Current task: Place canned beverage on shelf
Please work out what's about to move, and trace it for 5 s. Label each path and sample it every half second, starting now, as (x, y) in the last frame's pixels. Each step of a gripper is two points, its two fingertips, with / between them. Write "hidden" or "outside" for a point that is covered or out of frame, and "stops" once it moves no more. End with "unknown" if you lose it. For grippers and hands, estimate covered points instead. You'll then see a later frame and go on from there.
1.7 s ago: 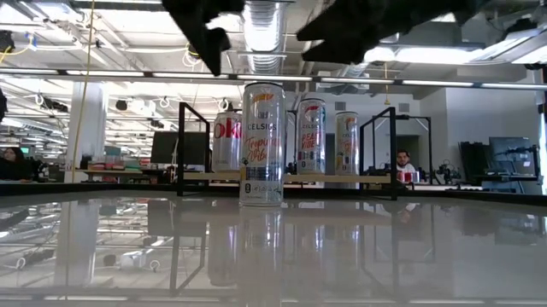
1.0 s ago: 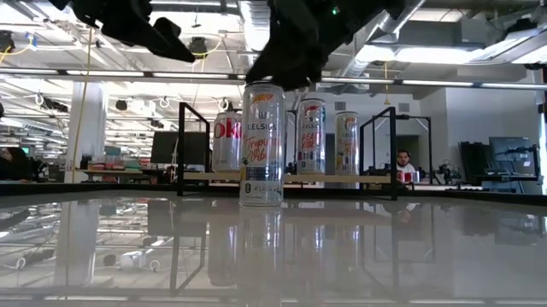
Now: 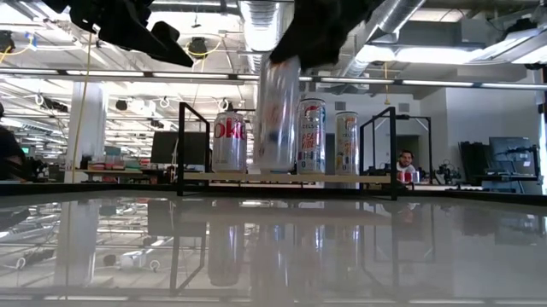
Celsius Tropical Vibe can: (277, 112) (303, 118) (329, 125) (356, 131) (359, 133) (356, 133) (352, 137) stops
robot's right gripper: (270, 65)/(278, 77) (331, 66)/(335, 73) (340, 90)/(345, 95) (347, 100)/(352, 105) (349, 101)/(353, 106) (348, 102)/(353, 107) (344, 109)/(350, 114) (348, 113)/(353, 117) (352, 117)/(358, 121) (355, 105)/(362, 111) (357, 42)/(361, 58)

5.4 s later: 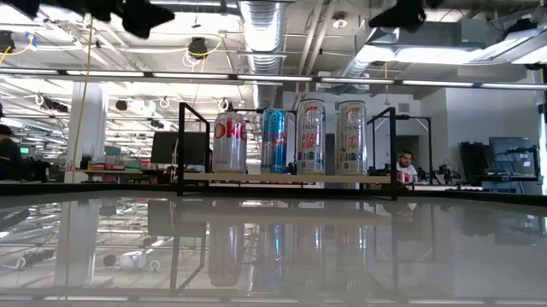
robot's left gripper: (175, 15)/outside (167, 59)/(152, 43) (161, 90)/(152, 77) (158, 108)/(149, 99) (151, 131)/(142, 119) stops
robot's right gripper: outside/(369, 26) (388, 55)/(383, 80) (405, 81)/(399, 106) (407, 111)/(406, 112) (426, 107)/(426, 110) stops

